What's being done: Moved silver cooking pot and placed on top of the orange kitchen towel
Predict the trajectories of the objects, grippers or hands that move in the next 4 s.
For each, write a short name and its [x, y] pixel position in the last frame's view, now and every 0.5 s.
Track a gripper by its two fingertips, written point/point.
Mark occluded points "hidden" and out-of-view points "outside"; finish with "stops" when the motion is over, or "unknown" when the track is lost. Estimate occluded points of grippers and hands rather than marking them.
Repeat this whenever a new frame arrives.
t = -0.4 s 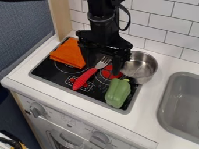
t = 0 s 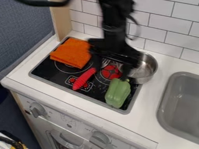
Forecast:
silver cooking pot: [136, 66] [136, 66] [136, 66] [128, 60] [116, 51] [103, 41] [91, 37] [81, 41] [72, 46]
black robot gripper: [98, 70]/[123, 80] [117, 72]/[141, 81] [136, 73]/[158, 82] [137, 67]/[156, 75] [128, 56]/[141, 61] [118, 45]/[126, 48] [108, 40]/[113, 42] [97, 44]/[101, 47] [86, 49]/[90, 51]

